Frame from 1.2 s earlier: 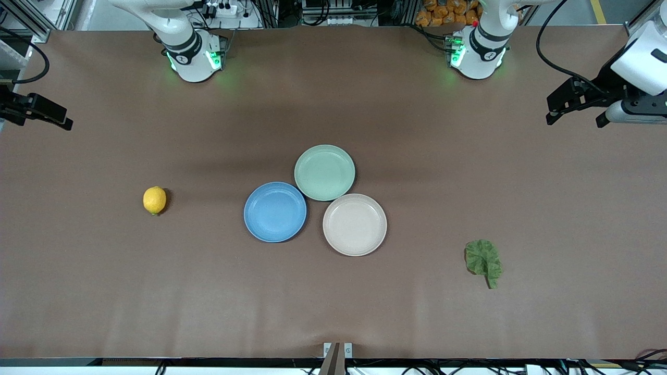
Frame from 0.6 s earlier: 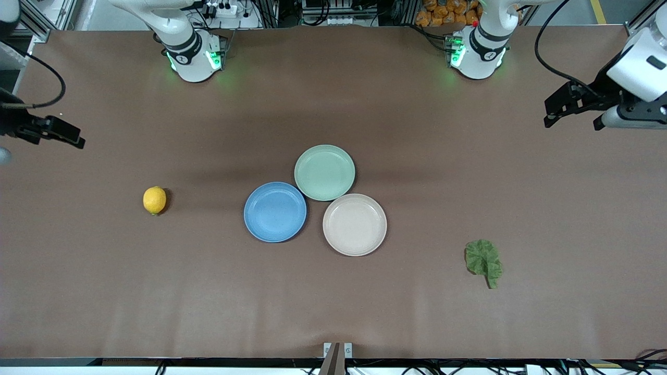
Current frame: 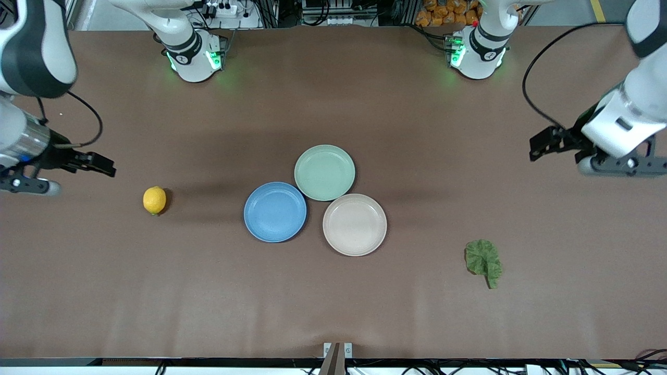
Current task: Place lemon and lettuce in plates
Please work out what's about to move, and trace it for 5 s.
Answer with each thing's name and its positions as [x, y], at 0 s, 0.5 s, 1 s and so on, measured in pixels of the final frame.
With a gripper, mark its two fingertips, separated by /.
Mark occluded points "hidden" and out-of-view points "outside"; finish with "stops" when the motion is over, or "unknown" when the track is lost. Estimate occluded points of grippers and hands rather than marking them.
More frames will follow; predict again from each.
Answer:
yellow lemon: [154, 200] [154, 200] [154, 200] [154, 200] [154, 200] [154, 200] [159, 202] [182, 205] [220, 203] [255, 207] [271, 211]
green lettuce leaf: [484, 261] [484, 261] [484, 261] [484, 261] [484, 261] [484, 261] [483, 262] [478, 263] [440, 259] [400, 248] [365, 234]
robot's left gripper: [532, 159]/[573, 161] [510, 201]/[546, 200] [492, 224]/[524, 222] [486, 240]/[515, 234] [482, 257]/[508, 247] [472, 267]/[497, 257] [475, 267]/[490, 260] [480, 266]/[481, 266] [446, 264]/[447, 264] [396, 248]/[396, 248] [361, 230]/[362, 230]
robot's right gripper: [79, 170]/[114, 174] [116, 188]/[146, 191] [125, 203]/[154, 205] [128, 205]/[155, 206] [138, 200]/[164, 201] [147, 199]/[164, 201] [150, 202]/[168, 202] [176, 205]/[194, 204] [216, 202]/[234, 199] [250, 206]/[268, 204] [266, 211]/[284, 210]

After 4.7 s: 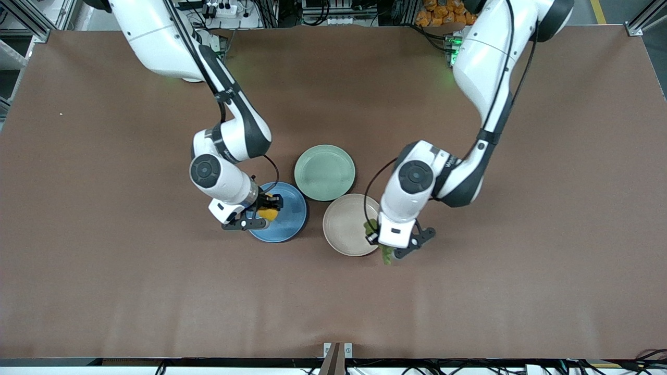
green lettuce leaf: [381, 241] [353, 229] stops
robot's left gripper: [380, 241]/[381, 241] [353, 226]/[359, 223] [362, 222]/[387, 208] [437, 252]/[463, 235] [485, 234]/[513, 218] [502, 189]/[532, 174] [527, 173]/[561, 160] [541, 144]/[584, 141] [541, 124]/[585, 124] stops
robot's right gripper: [260, 209]/[278, 208] [267, 211]/[285, 211] [262, 212]/[289, 212] [238, 207]/[266, 208] [176, 213]/[206, 212] [128, 209]/[160, 210] [87, 197]/[120, 198] [63, 169]/[99, 169] [42, 132]/[82, 131] [17, 116]/[60, 115] [4, 112]/[50, 112]

